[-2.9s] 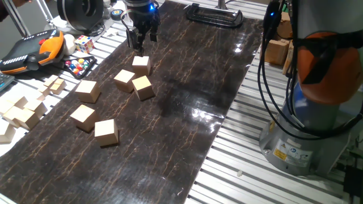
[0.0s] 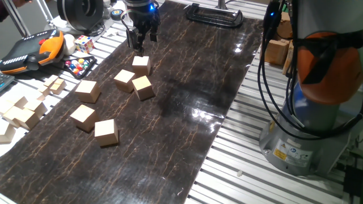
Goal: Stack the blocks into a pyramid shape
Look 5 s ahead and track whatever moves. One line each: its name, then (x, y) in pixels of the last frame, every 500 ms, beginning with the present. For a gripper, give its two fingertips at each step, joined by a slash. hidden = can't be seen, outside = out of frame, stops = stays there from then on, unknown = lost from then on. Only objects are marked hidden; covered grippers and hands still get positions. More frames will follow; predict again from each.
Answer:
gripper: (140, 54)/(154, 40) (142, 54)/(153, 43) (146, 52)/(150, 48) (147, 52)/(147, 51) (145, 57)/(145, 57) (145, 59)/(145, 59) (143, 63)/(143, 63) (141, 67)/(141, 67) (140, 70)/(140, 70) (140, 73)/(140, 73) (140, 73)/(140, 73)

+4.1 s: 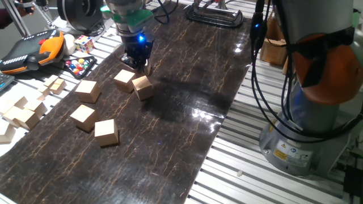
gripper: (140, 71)/(140, 70) (140, 73)/(140, 73) (140, 73)/(140, 73) (140, 74)/(140, 74) (140, 74)/(140, 74) (140, 74)/(140, 74) (136, 76)/(142, 73) (130, 81)/(145, 73) (128, 84)/(149, 75) (130, 86)/(150, 77) (131, 87)/(151, 78)

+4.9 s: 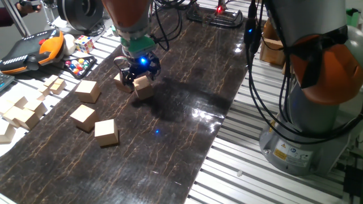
wooden cube block: (143, 88) (143, 88) (143, 88) (143, 88) (142, 88) (137, 88) (133, 90) (130, 93) (127, 96) (123, 94) (120, 93)
gripper: (131, 87)/(151, 78) (130, 88)/(151, 79) (130, 88)/(151, 80) (132, 89)/(149, 82) (134, 88)/(148, 82) (128, 88)/(144, 82) (123, 91)/(139, 87) (120, 93)/(137, 91) (117, 94)/(133, 93) (113, 91)/(129, 92) (111, 89)/(126, 92)

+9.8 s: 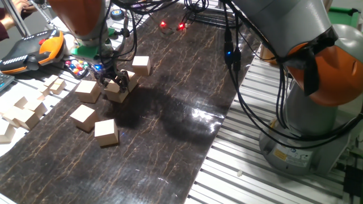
gripper: (107, 86)/(121, 90) (108, 86)/(121, 90) (108, 86)/(121, 90) (108, 86)/(121, 90) (107, 85)/(122, 90) (106, 85)/(123, 89) (106, 82)/(123, 87) (106, 72)/(123, 76) (110, 66)/(128, 69) (114, 66)/(128, 68) (119, 68)/(124, 68)

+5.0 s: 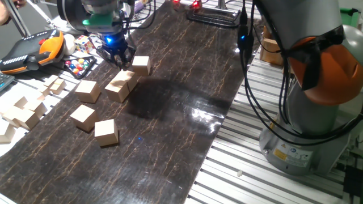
gripper: (119, 68)/(124, 68) (121, 68)/(121, 68) (127, 60)/(127, 60) (132, 52)/(135, 52) (130, 53)/(142, 54) (126, 54)/(147, 55) (129, 58)/(150, 58) (130, 59)/(151, 60) (129, 60)/(150, 61) stops

